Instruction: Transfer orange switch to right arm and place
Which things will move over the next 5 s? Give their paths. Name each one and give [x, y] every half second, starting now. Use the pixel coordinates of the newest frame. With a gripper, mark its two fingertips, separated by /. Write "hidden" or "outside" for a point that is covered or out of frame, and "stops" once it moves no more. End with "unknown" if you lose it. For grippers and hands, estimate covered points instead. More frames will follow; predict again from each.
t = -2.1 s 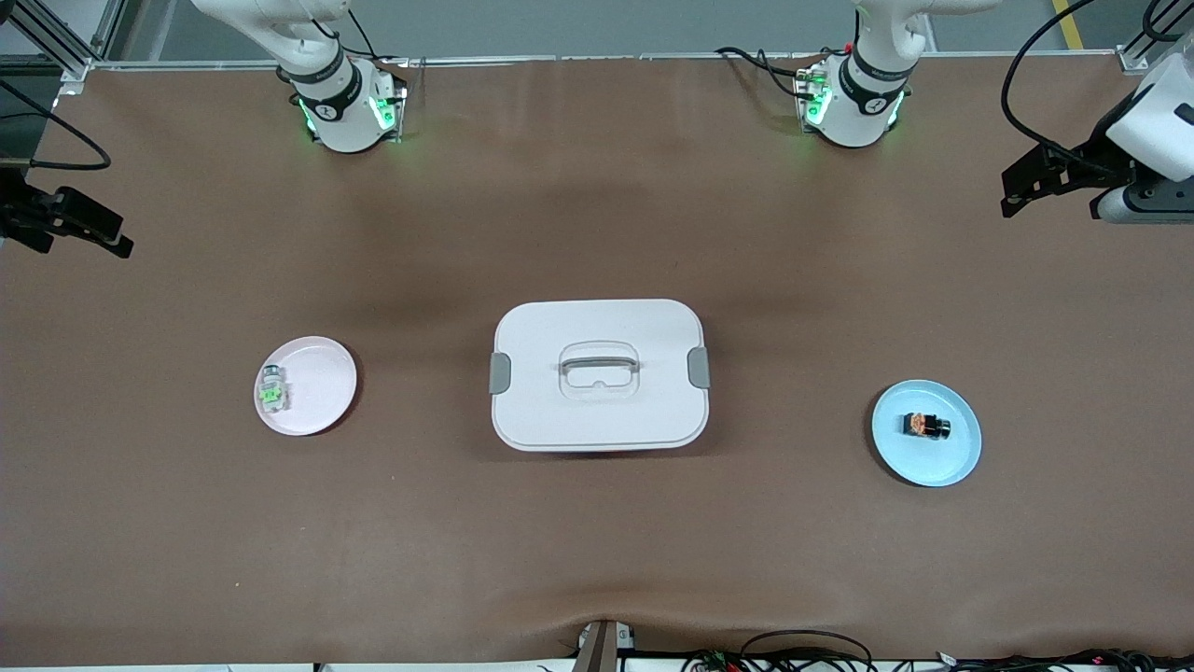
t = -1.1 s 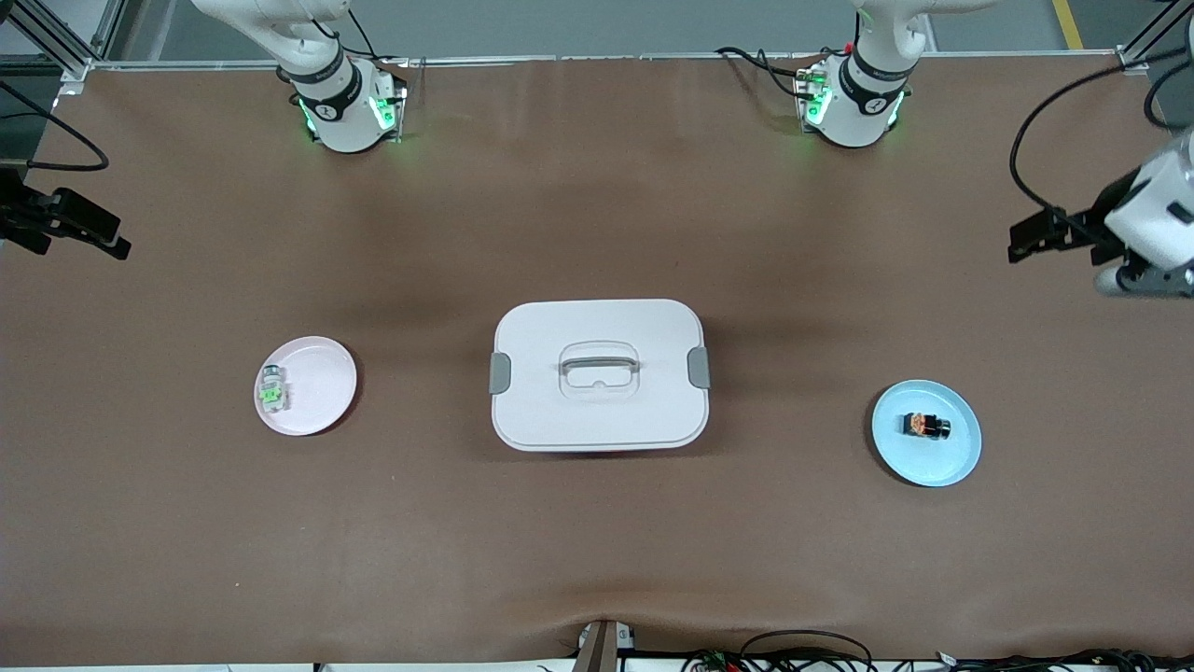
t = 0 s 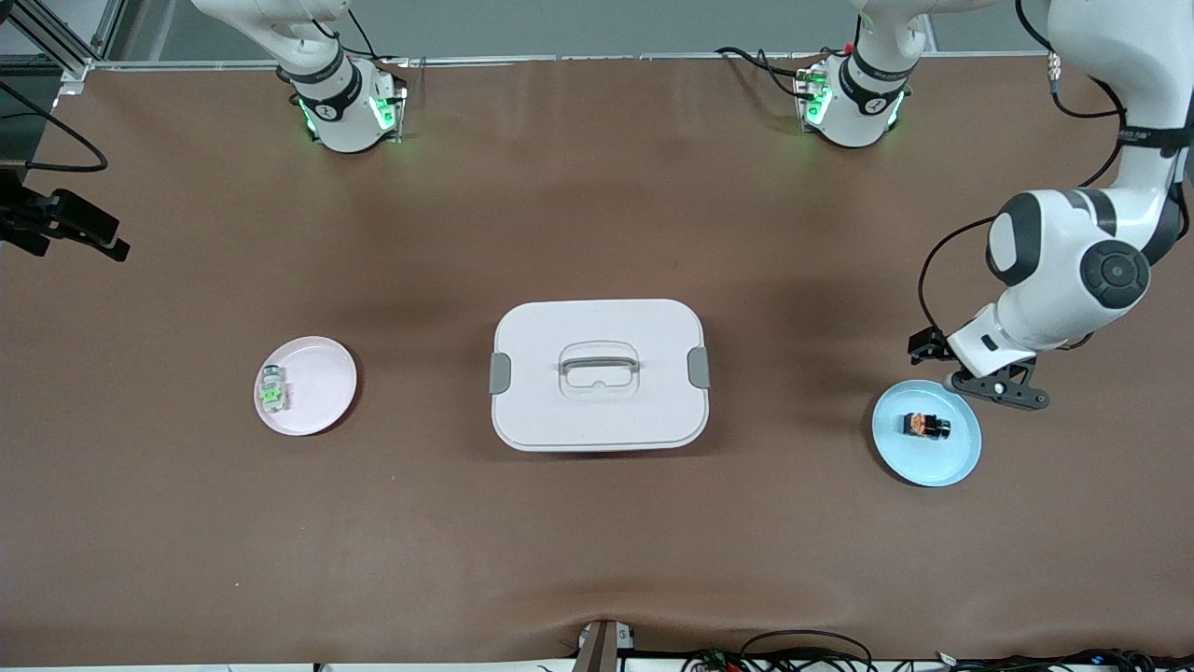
orange and black switch: [927, 426] [927, 426] [927, 426] [927, 426] [933, 419] [939, 413] [938, 401] [898, 362] [848, 326] [773, 299] [704, 276]
robot's left gripper: [917, 360]/[972, 373] [924, 385]/[976, 396] [930, 403]/[982, 413] [914, 415]/[964, 424] [908, 416]/[956, 425] [914, 422]/[951, 429] [926, 393]/[967, 401] [901, 349]/[945, 353] [820, 318]/[864, 315] [738, 290]/[778, 273] [682, 278]/[717, 251]

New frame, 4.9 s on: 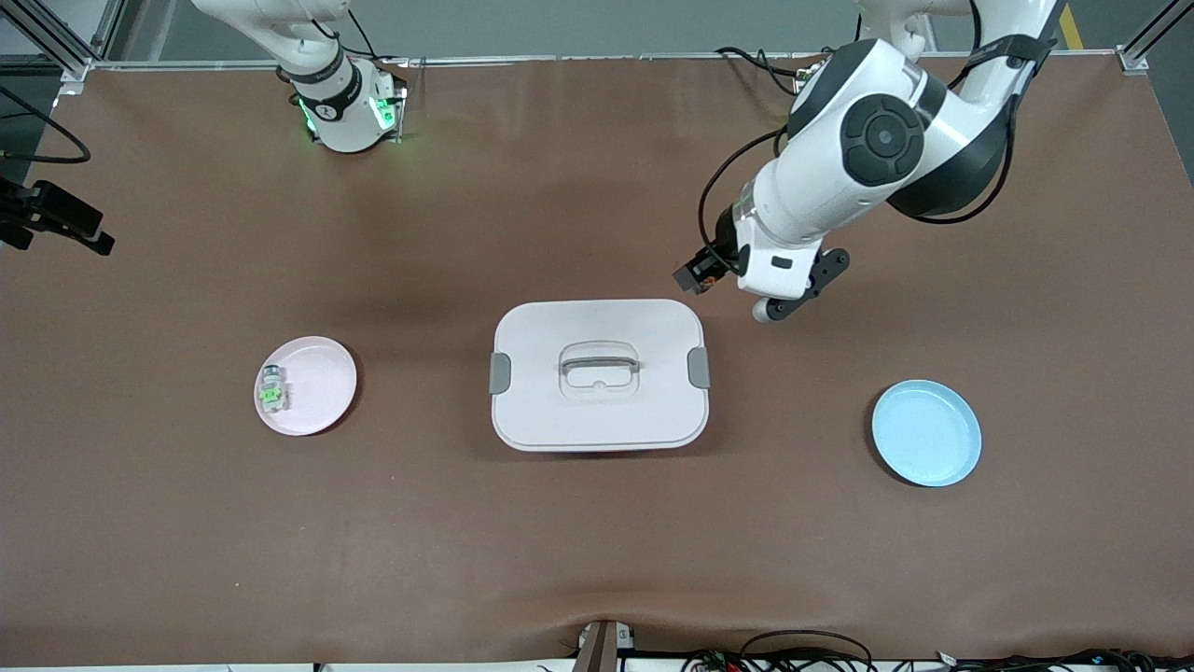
orange and black switch: [709, 276] [674, 274] [634, 270] [606, 261] stops
robot's left gripper: [687, 277]/[723, 251] [655, 279]/[684, 246] [613, 278]/[638, 241] [592, 267]/[616, 230] stops
robot's right gripper: [32, 243]/[108, 248] [63, 244]/[131, 246] [145, 257]/[185, 262] [214, 225]/[239, 225] [323, 199]/[349, 191] [422, 202]/[444, 189] [494, 223]/[523, 212] [532, 229]/[561, 219] [564, 245]/[595, 236] [585, 260]/[617, 251] [604, 266]/[624, 261]

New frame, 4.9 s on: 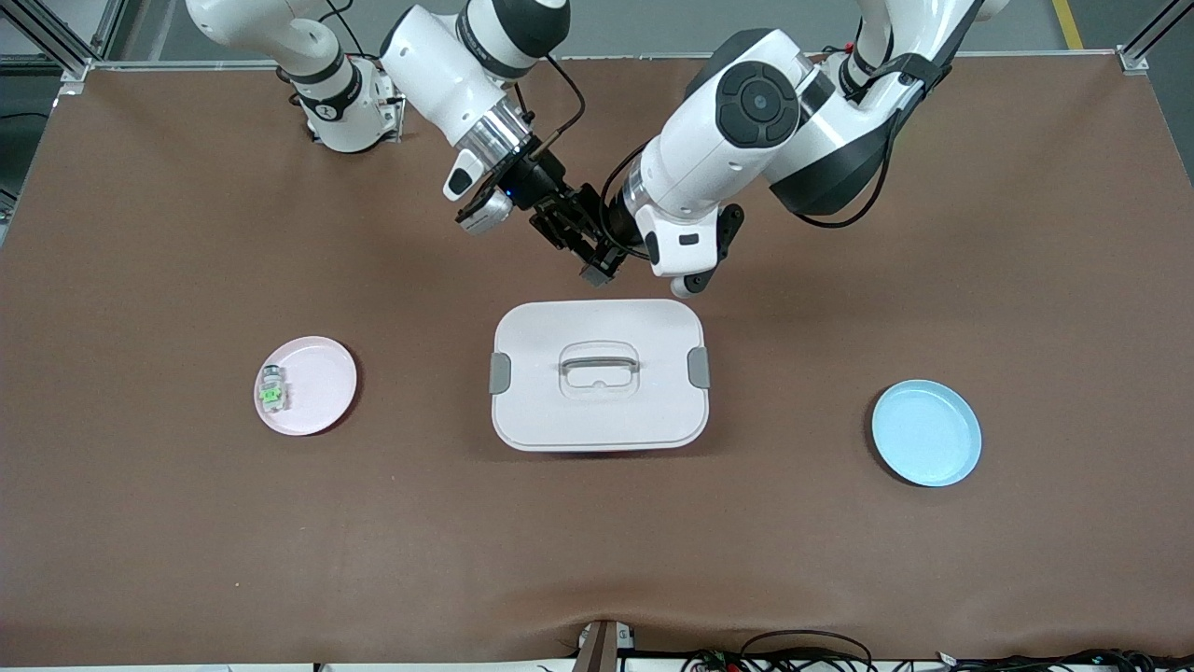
orange and black switch: [606, 261] [606, 261] [606, 261] [608, 261] [606, 269] [597, 280] [564, 300] [534, 312] [504, 323] [450, 332] [377, 343]
robot's left gripper: [590, 270]/[615, 233] [588, 268]/[613, 232] [586, 272]/[617, 226] [633, 300]/[663, 247] [750, 318]/[790, 272] [824, 315]/[883, 284] [925, 299]/[995, 282] [989, 301]/[1068, 294] [1023, 288]/[1106, 285] [1010, 259]/[1094, 257] [1006, 229]/[1088, 226]
robot's right gripper: [597, 265]/[623, 259] [610, 267]/[622, 264] [610, 268]/[623, 265] [611, 270]/[624, 267] [608, 276]/[624, 269] [597, 289]/[615, 280] [568, 309]/[585, 299] [545, 320]/[560, 308] [509, 328]/[524, 316] [448, 335]/[465, 322] [371, 349]/[388, 333]

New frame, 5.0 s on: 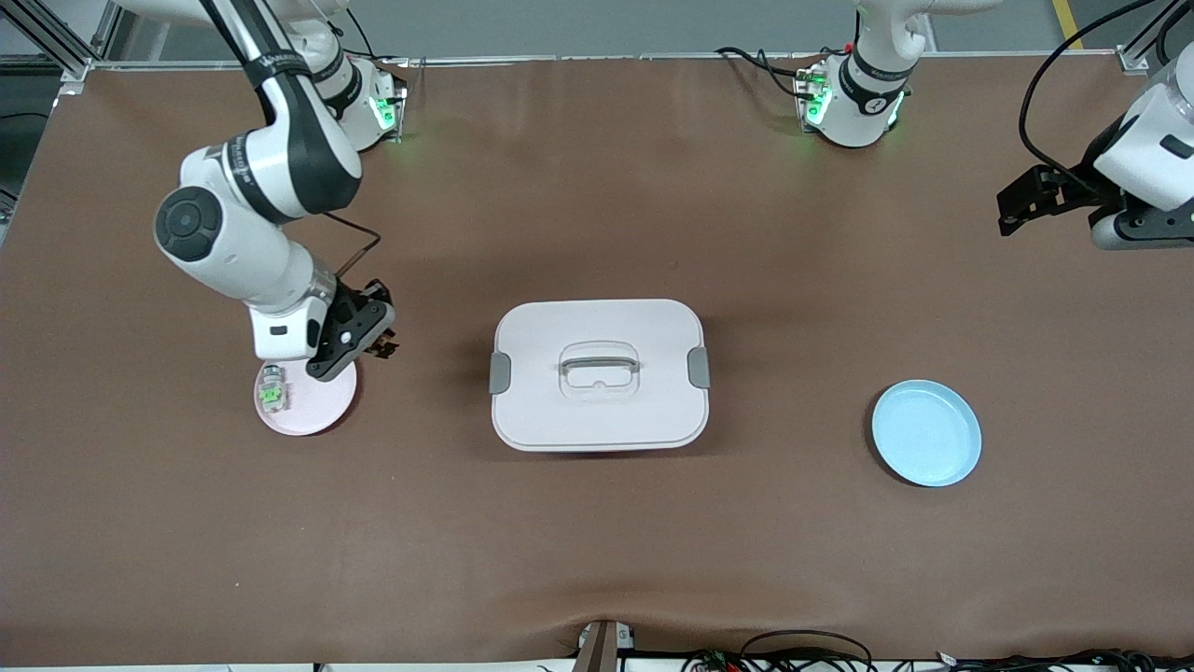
orange and black switch: [377, 343] [285, 364] [288, 375] [291, 386] [306, 388] [314, 381] [322, 376] stops
robot's left gripper: [1006, 229]/[1088, 226] [997, 228]/[1077, 227] [992, 226]/[1072, 226] [986, 225]/[1066, 226] stops
robot's right gripper: [371, 349]/[388, 333] [281, 375]/[294, 356] [277, 394]/[288, 375] [281, 402]/[290, 384] [300, 400]/[308, 383] [314, 392]/[320, 375] [319, 387]/[324, 370] [320, 386]/[325, 370] [323, 388]/[328, 372] [315, 398]/[327, 361] [301, 405]/[314, 359]

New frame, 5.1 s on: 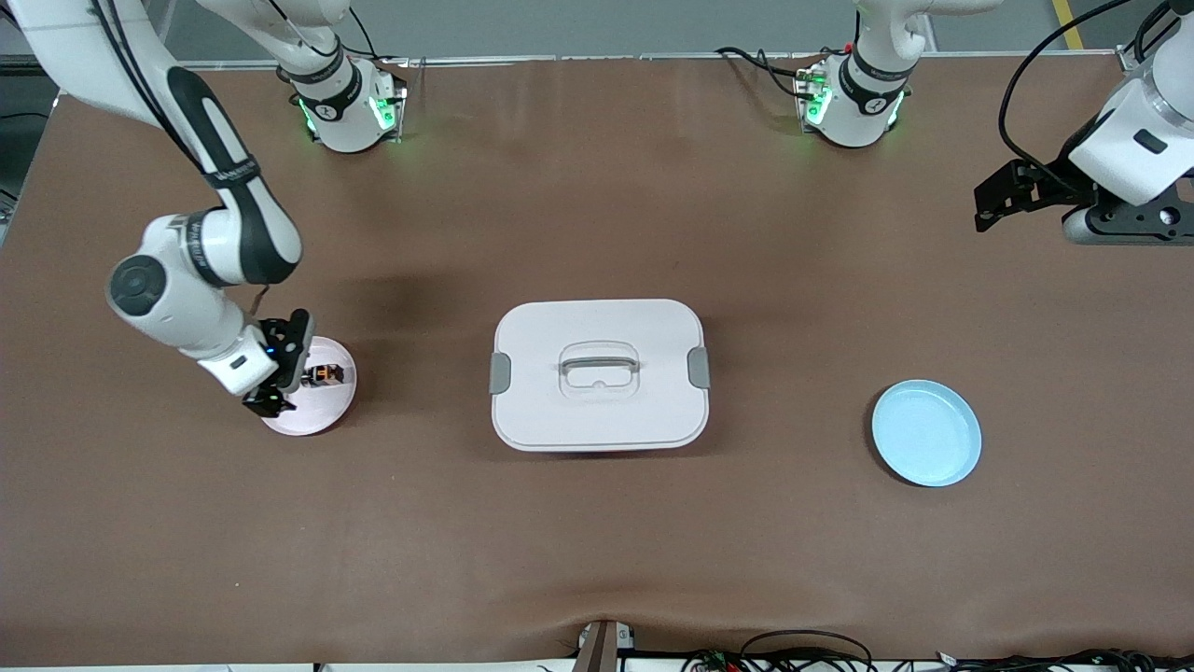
robot's right gripper: [289, 406]/[302, 358] [223, 400]/[238, 342] [183, 382]/[220, 327] [171, 340]/[229, 309] [166, 324]/[232, 314] [129, 326]/[201, 318] [72, 304]/[151, 299] [38, 294]/[118, 293] [32, 288]/[111, 287] [33, 286]/[108, 285] [16, 271]/[91, 268]

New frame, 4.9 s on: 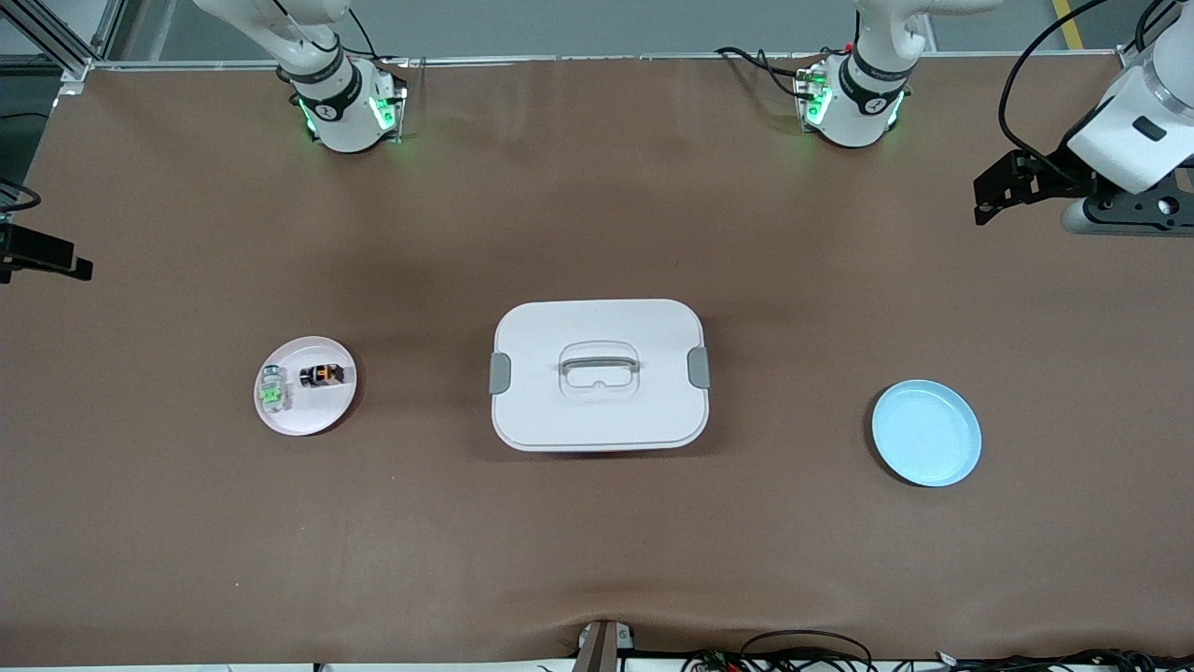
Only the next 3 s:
robot's right gripper: [13, 275]/[88, 272] [46, 254]/[118, 250] [72, 240]/[141, 235] [64, 232]/[134, 227] [63, 232]/[134, 227] [63, 234]/[134, 228] [81, 235]/[154, 226]

